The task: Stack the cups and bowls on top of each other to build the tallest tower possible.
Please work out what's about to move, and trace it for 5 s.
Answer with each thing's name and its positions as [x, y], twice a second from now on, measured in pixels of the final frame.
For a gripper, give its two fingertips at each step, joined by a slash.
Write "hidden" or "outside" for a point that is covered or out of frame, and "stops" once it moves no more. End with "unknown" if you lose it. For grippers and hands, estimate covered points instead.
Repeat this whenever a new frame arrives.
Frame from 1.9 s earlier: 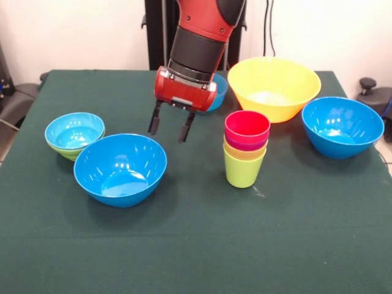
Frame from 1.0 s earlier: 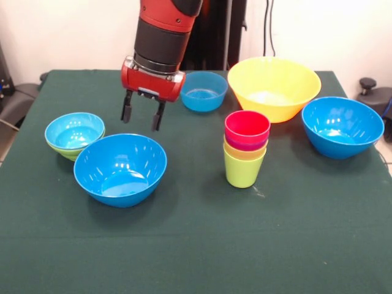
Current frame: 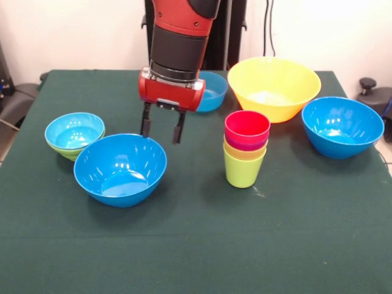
large blue bowl: [121, 170] [121, 170] [121, 169] [123, 167] [132, 162] [136, 161] [136, 160] stops
gripper: [175, 143]/[153, 138] [187, 152]/[164, 148] [189, 173]/[165, 169] [190, 188]/[166, 184] [181, 193]/[157, 189] [162, 188]/[138, 183] [154, 185]/[130, 179] [156, 182]/[133, 176] [168, 184]/[147, 176] [170, 186]/[150, 177] [170, 186]/[151, 178]

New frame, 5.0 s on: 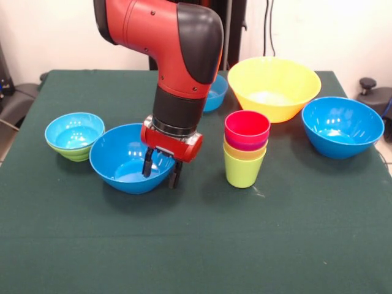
large blue bowl: [134, 158] [131, 157] [129, 157] [126, 157] [115, 158] [114, 158] [114, 158] [118, 149] [120, 138] [119, 132] [112, 113]
nested small blue and green bowls: [75, 136] [75, 136] [75, 136] [73, 135] [65, 134] stops
gripper: [170, 186]/[151, 178] [167, 187]/[148, 178] [164, 187]/[146, 178] [161, 185]/[149, 180] [151, 181]/[149, 180] [151, 181]/[148, 180] [146, 176]/[146, 176] [149, 164]/[149, 164] [152, 153]/[152, 153] [151, 149]/[151, 149] [142, 131]/[142, 131]

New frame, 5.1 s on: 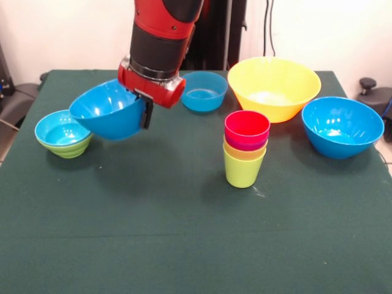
large blue bowl: [110, 109] [98, 94] [77, 88] [60, 87] [55, 89] [59, 96] [58, 105] [58, 109] [51, 107] [47, 104] [52, 109]
gripper: [141, 128]/[141, 128] [135, 113]/[135, 113] [111, 111]/[111, 111] [92, 110]/[92, 110] [90, 112]/[90, 112] [93, 119]/[93, 119] [93, 129]/[93, 129] [92, 132]/[92, 132] [84, 130]/[84, 130] [76, 127]/[76, 127] [83, 134]/[64, 123]

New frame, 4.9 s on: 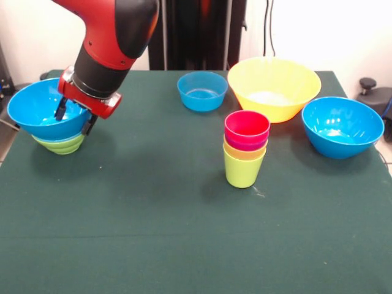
gripper: [84, 133]/[65, 123] [83, 135]/[63, 125] [83, 135]/[63, 125] [83, 135]/[63, 125] [80, 134]/[60, 123] [72, 123]/[52, 111] [78, 107]/[57, 95] [99, 108]/[79, 97] [113, 109]/[93, 99] [117, 107]/[98, 97] [120, 103]/[101, 93]

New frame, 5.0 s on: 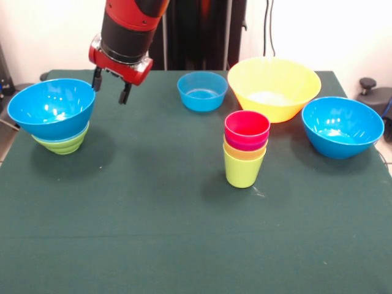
gripper: [120, 103]/[101, 93] [128, 101]/[109, 92] [139, 102]/[121, 93] [147, 100]/[128, 91] [156, 96]/[138, 87] [169, 99]/[151, 91] [196, 102]/[178, 95] [222, 102]/[203, 96] [233, 101]/[214, 96] [252, 104]/[231, 100] [253, 117]/[232, 113]

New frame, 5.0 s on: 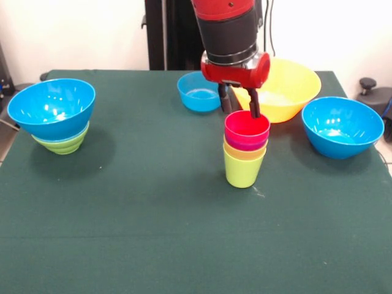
stack of colourful cups: [246, 148] [247, 145] [248, 137] [253, 142] [243, 151] [234, 162] [230, 163] [228, 167] [213, 168] [182, 168] [165, 164]
gripper: [253, 118]/[232, 114] [253, 125]/[233, 120] [250, 125]/[231, 120] [255, 132]/[235, 127] [236, 150]/[216, 143] [222, 170]/[202, 162] [219, 169]/[199, 161] [214, 164]/[208, 162] [198, 164]/[197, 163] [167, 164]/[166, 163] [150, 160]/[149, 160]

